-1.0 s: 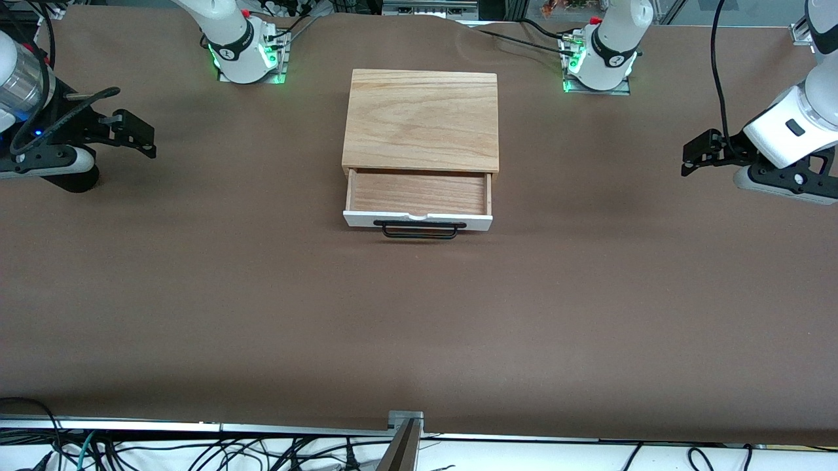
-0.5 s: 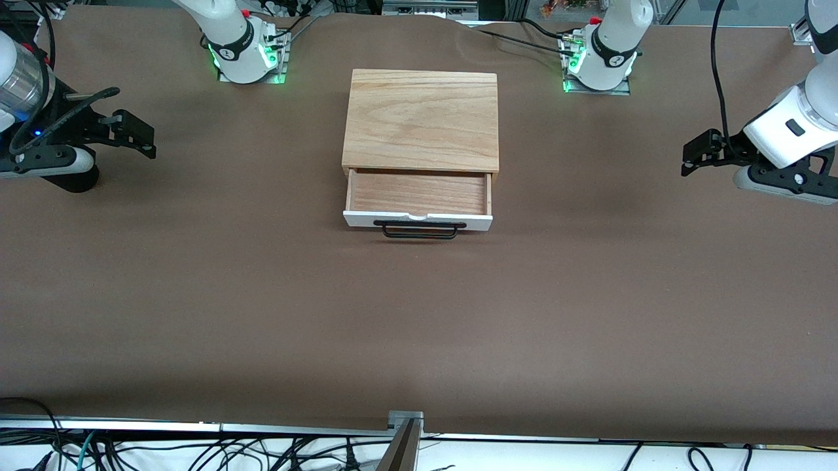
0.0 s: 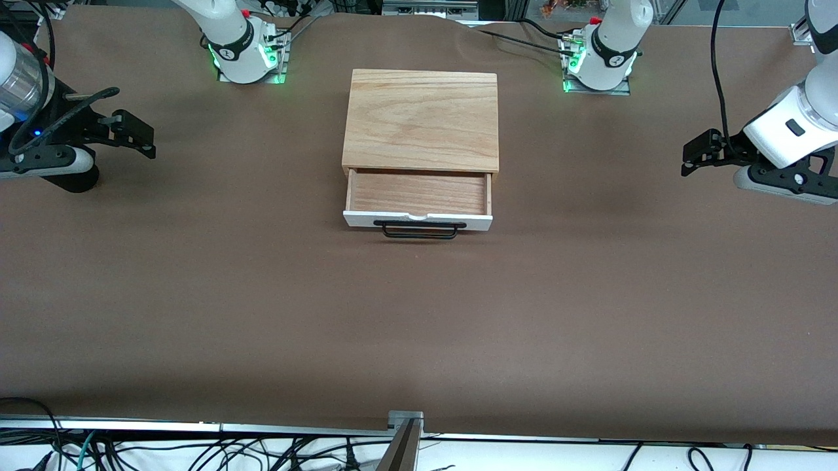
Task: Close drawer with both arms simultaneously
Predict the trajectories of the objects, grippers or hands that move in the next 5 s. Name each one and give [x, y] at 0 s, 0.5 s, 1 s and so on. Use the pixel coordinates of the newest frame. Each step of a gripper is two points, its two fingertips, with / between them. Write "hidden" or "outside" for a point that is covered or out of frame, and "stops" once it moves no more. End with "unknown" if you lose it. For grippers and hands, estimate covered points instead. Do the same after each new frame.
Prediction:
robot's left gripper: [684, 172]/[735, 183] [684, 172]/[735, 183] [684, 172]/[735, 183] [684, 172]/[735, 183] [684, 172]/[735, 183] [684, 172]/[735, 183] [684, 172]/[735, 183] [684, 172]/[735, 183] [684, 172]/[735, 183] [665, 174]/[713, 186] [541, 200]/[575, 217]
robot's right gripper: [96, 158]/[151, 154] [96, 158]/[151, 154] [96, 158]/[151, 154] [95, 158]/[151, 154] [89, 160]/[143, 156] [89, 160]/[144, 156] [90, 160]/[145, 156] [90, 160]/[145, 156] [94, 160]/[148, 156] [167, 193]/[210, 182] [283, 235]/[319, 220]

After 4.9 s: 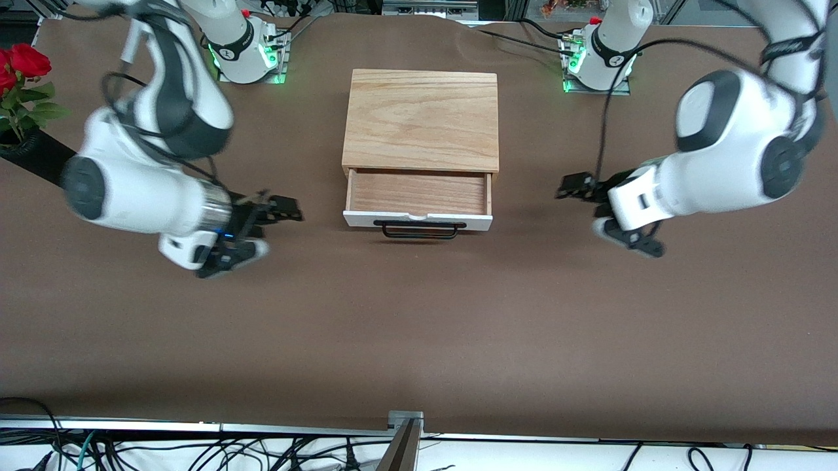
wooden drawer with white front: [419, 182] [419, 182] [419, 182] [419, 182] [419, 173] [420, 158] [420, 141] stops
robot's left gripper: [555, 195]/[590, 212] [478, 229]/[509, 243] [452, 237]/[482, 249] [443, 230]/[472, 242] [439, 219]/[467, 231] [440, 196]/[467, 209] [442, 178]/[468, 191] [444, 179]/[470, 192] [489, 210]/[520, 230] [573, 222]/[616, 244] [655, 163]/[708, 176]
robot's right gripper: [265, 233]/[301, 217] [352, 232]/[386, 219] [353, 234]/[386, 222] [356, 232]/[388, 222] [358, 220]/[391, 210] [359, 206]/[391, 195] [363, 191]/[393, 180] [360, 189]/[391, 177] [307, 213]/[343, 203] [215, 240]/[257, 228] [122, 189]/[172, 176]

